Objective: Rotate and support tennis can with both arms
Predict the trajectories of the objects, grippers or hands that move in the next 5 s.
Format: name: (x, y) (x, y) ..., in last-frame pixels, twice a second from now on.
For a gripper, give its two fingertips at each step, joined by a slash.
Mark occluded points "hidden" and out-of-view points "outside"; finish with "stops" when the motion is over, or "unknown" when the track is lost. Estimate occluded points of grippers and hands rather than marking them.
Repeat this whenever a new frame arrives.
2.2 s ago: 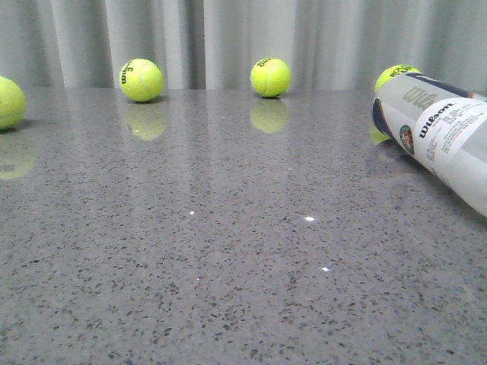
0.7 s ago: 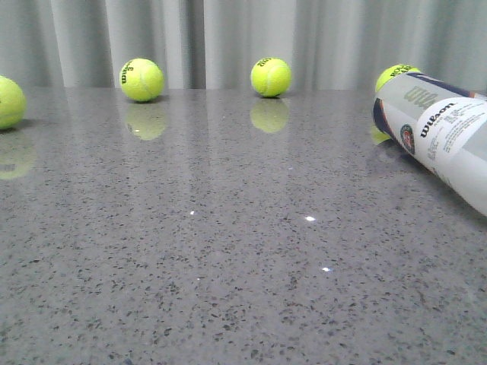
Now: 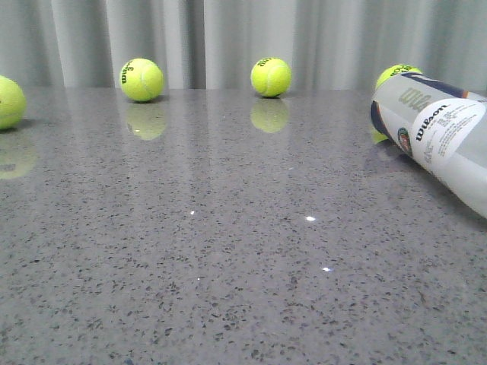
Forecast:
white Wilson tennis can: (442, 134) (444, 134) (457, 129) (423, 68) (322, 77) (264, 103) (252, 121) (250, 125) stops
robot's right gripper: outside (457, 64)/outside (446, 110)/outside (418, 34)/(465, 42) (285, 51)/(312, 47) (248, 102)/(247, 84) (248, 116)/(246, 94) (248, 109)/(246, 86) outside outside outside

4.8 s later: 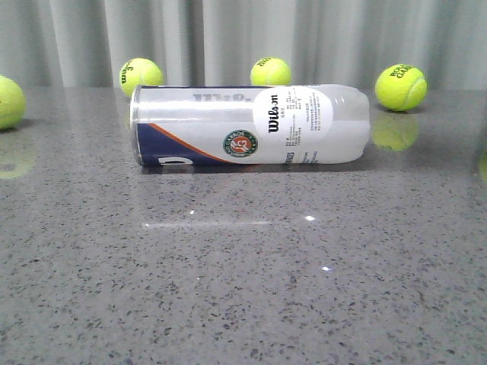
white Wilson tennis can: (250, 125) (250, 125) (250, 125) (250, 125) (250, 125) (250, 125) (250, 125) (250, 125) (250, 125) (253, 123) (261, 105)
robot's left gripper: outside outside outside outside outside outside outside outside/(14, 40) (104, 112)/(136, 75) (168, 123)/(196, 89) (196, 85)/(199, 80)

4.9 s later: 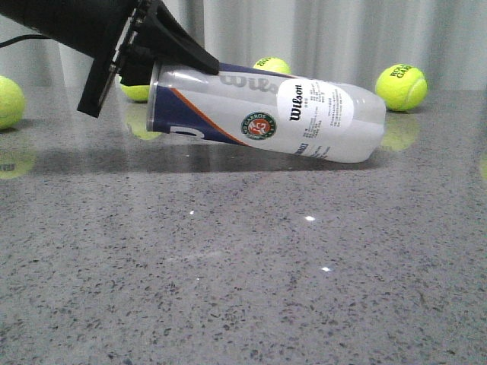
white Wilson tennis can: (265, 111) (243, 79) (180, 24) (90, 38) (115, 62) (120, 68) (157, 59) (189, 52) (195, 52) stops
robot's left gripper: (191, 91)/(197, 83) (192, 29)/(194, 24) outside outside outside outside outside outside outside outside outside

